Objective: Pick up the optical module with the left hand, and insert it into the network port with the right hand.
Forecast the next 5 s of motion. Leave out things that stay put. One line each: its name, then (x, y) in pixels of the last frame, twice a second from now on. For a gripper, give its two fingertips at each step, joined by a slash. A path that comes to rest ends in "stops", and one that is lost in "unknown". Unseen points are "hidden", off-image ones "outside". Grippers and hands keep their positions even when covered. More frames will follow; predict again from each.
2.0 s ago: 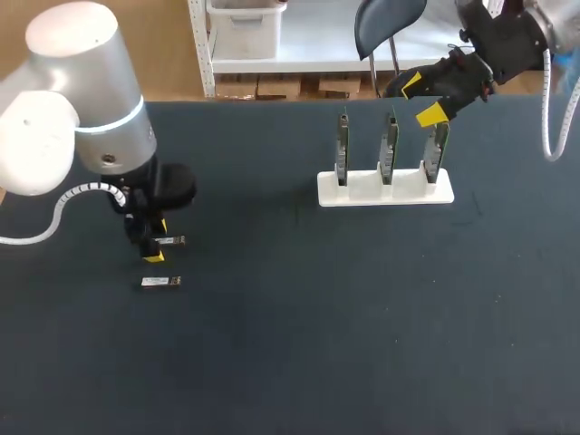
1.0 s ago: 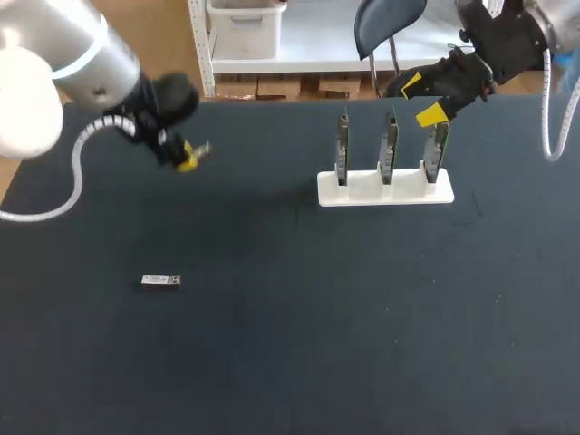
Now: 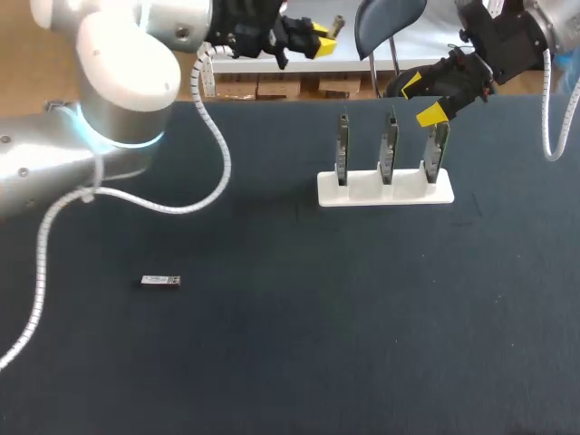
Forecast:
silver optical module: (333, 32) (358, 40) (372, 50) (384, 66) (393, 75) (393, 80) (397, 80) stops
robot's left gripper: (331, 40)/(333, 45) (361, 48)/(362, 53) (373, 59)/(375, 64) (386, 74)/(387, 79) (392, 84)/(394, 89) (393, 87)/(394, 93) (401, 90)/(402, 95) stops
robot's right gripper: (419, 120)/(405, 95) (419, 120)/(405, 95) (419, 120)/(405, 95) (419, 120)/(405, 95) (419, 120)/(405, 95) (419, 120)/(405, 95) (419, 120)/(405, 95) (419, 120)/(405, 95) (419, 120)/(405, 95) (419, 117)/(407, 92) (429, 90)/(416, 63)

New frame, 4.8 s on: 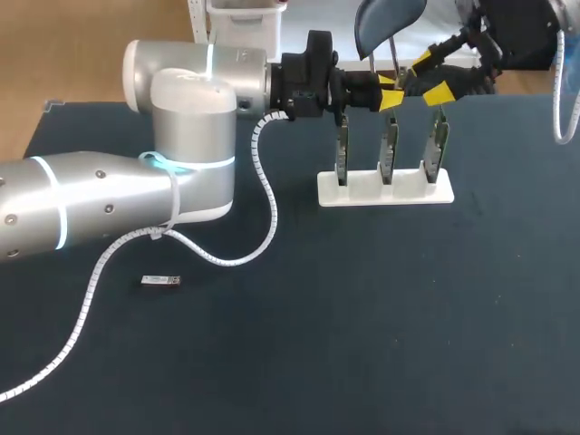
robot's left gripper: (399, 90)/(400, 95) (399, 90)/(400, 95) (399, 90)/(400, 95) (399, 90)/(400, 95) (399, 90)/(400, 95) (398, 90)/(399, 96) (396, 76)/(403, 109) (378, 81)/(388, 114) (375, 88)/(381, 123) (375, 98)/(383, 130) (373, 100)/(382, 132)
robot's right gripper: (426, 98)/(414, 71) (424, 84)/(411, 56) (409, 87)/(396, 58) (402, 87)/(390, 58) (397, 79)/(392, 66) (394, 76)/(392, 71) stops

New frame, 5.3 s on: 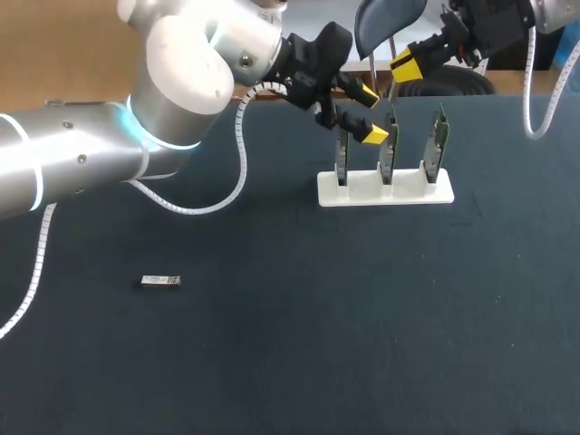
silver optical module: (395, 84) (396, 85) (397, 90) (395, 100) (396, 104) (396, 107) (395, 109) stops
robot's right gripper: (394, 75)/(392, 70) (394, 75)/(392, 71) (396, 80)/(393, 75) (392, 89)/(390, 84) (392, 93)/(391, 88) (392, 97)/(390, 92) (390, 98)/(389, 93) (391, 103)/(390, 99) (400, 109)/(390, 84) (408, 96)/(393, 64) (393, 77)/(389, 68)

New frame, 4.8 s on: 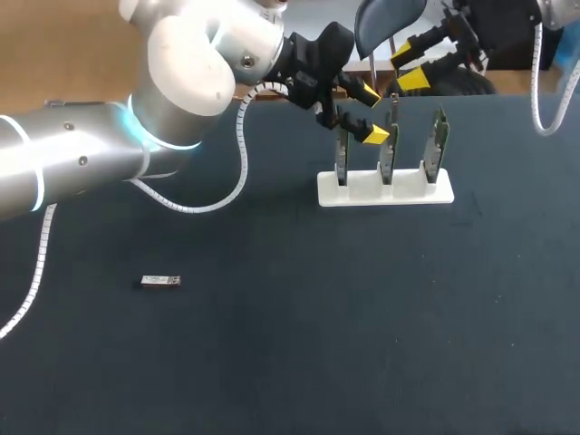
silver optical module: (393, 111) (393, 111) (393, 111) (392, 121) (391, 128) stops
robot's left gripper: (376, 103)/(384, 136) (376, 103)/(384, 136) (376, 103)/(384, 136) (376, 103)/(384, 136) (376, 103)/(384, 136) (376, 103)/(384, 136) (376, 103)/(384, 136) (376, 103)/(384, 136) (376, 103)/(384, 136) (376, 103)/(384, 136) (377, 53)/(383, 92)
robot's right gripper: (400, 84)/(392, 65) (388, 75)/(388, 75) (389, 88)/(389, 87) (390, 102)/(390, 101) (391, 111)/(391, 111) (392, 100)/(392, 100) (440, 93)/(440, 93) (467, 97)/(467, 97) (462, 98)/(462, 98) (466, 108)/(458, 93) (470, 115)/(455, 88)

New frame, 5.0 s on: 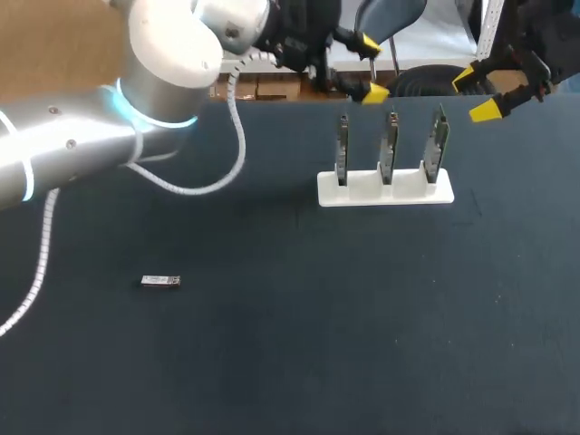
silver optical module: (161, 281) (161, 281) (161, 281) (161, 281) (161, 281) (161, 281) (161, 281) (161, 282) (161, 284) (161, 285) (187, 216)
robot's left gripper: (377, 53)/(383, 92) (283, 42)/(289, 89) (173, 126)/(172, 176) (137, 211)/(129, 262) (140, 258)/(132, 309) (150, 260)/(142, 309) (150, 265)/(143, 311) (154, 266)/(147, 311) (154, 275)/(149, 310) (153, 286)/(152, 293) (176, 224)/(176, 231)

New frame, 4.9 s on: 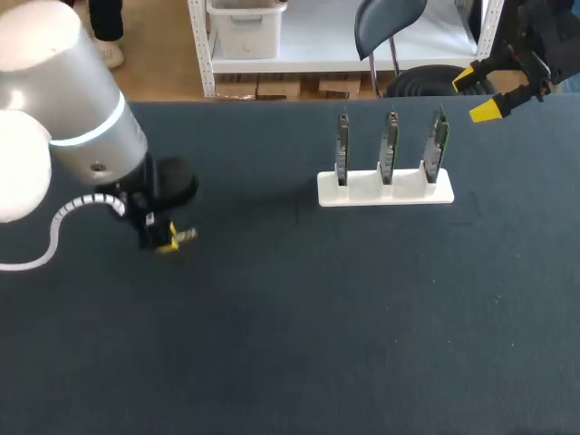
silver optical module: (179, 238) (217, 125) (287, 43) (356, 24) (402, 28) (429, 41) (443, 55) (448, 60) (448, 66) (448, 74) (449, 77)
robot's left gripper: (170, 244)/(170, 250) (211, 133)/(213, 139) (283, 50)/(286, 55) (354, 33)/(356, 39) (403, 36)/(404, 41) (433, 49)/(434, 54) (439, 65)/(441, 70) (447, 68)/(448, 73) (445, 73)/(447, 78) (445, 83)/(447, 88) (448, 87)/(450, 92)

